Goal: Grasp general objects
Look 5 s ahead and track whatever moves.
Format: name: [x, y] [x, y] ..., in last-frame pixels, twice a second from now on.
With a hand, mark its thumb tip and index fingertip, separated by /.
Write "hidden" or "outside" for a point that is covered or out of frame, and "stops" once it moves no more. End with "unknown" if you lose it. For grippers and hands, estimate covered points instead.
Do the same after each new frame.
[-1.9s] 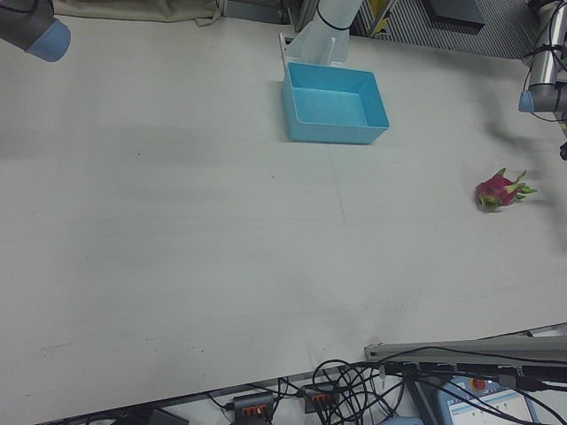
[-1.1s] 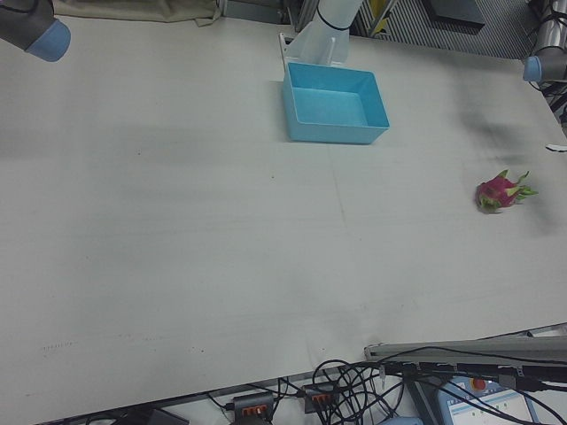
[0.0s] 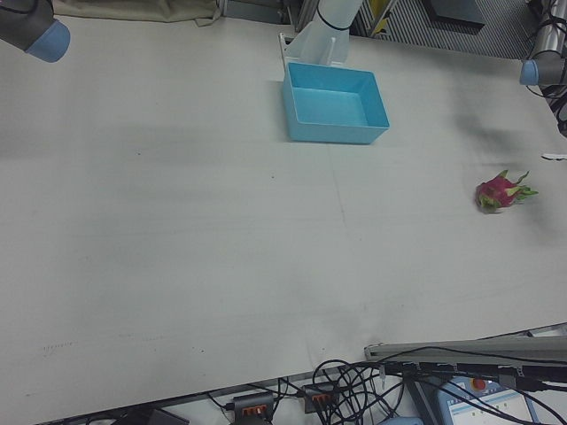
white five-fingered robot hand: [541, 157]/[565, 209] [545, 153]/[565, 206] [548, 149]/[565, 202] [529, 146]/[551, 202] [497, 145]/[525, 204] [488, 152]/[522, 205] [479, 159]/[518, 207] [475, 162]/[516, 209] [474, 165]/[516, 211] [474, 168]/[518, 213] [473, 171]/[520, 215]

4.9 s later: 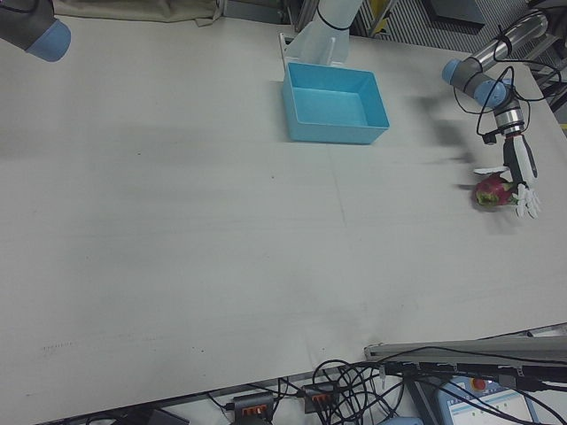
pink dragon fruit: [496, 191] [496, 192] [495, 192] [494, 193] [494, 194] [494, 194] [493, 194] [492, 193] [492, 191] [491, 187] [483, 183]
white five-fingered robot hand: [474, 171]/[520, 215] [471, 170]/[518, 213] [468, 169]/[516, 211] [465, 168]/[514, 209] [464, 170]/[511, 211] [462, 172]/[509, 213] [462, 175]/[505, 213] [463, 177]/[498, 211] [466, 179]/[493, 208] [474, 181]/[490, 202] [477, 177]/[482, 198]

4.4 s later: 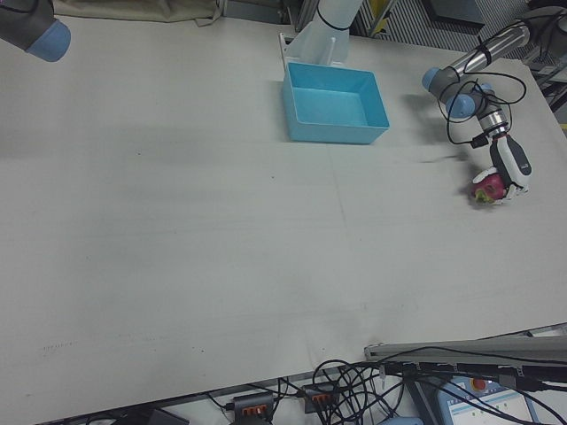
pink dragon fruit: [493, 188] [485, 184] [478, 179] [474, 176] [484, 174] [485, 165] [458, 135] [430, 105] [412, 88] [395, 74] [382, 61]
white five-fingered robot hand: [473, 182]/[493, 203] [476, 178]/[484, 199] [479, 174]/[475, 196] [486, 169]/[470, 192] [504, 160]/[477, 185] [510, 145]/[476, 173] [478, 114]/[443, 140] [445, 82]/[411, 106] [426, 64]/[392, 89] [409, 48]/[375, 74] [396, 33]/[362, 61]

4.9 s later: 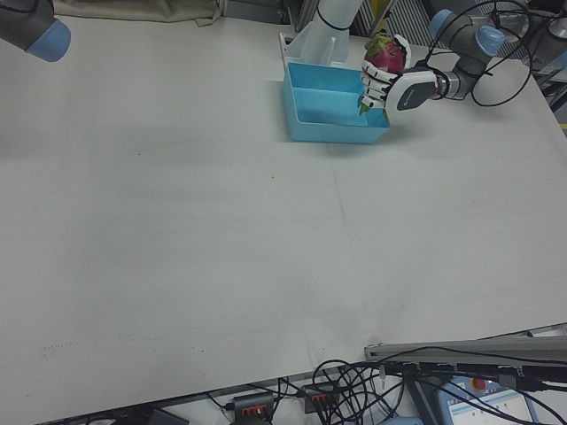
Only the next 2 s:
pink dragon fruit: [383, 64] [379, 53] [375, 42] [347, 73] [328, 97]
white five-fingered robot hand: [396, 36]/[363, 64] [395, 22]/[359, 51] [394, 8]/[355, 39] [393, 7]/[349, 42] [392, 9]/[346, 46]

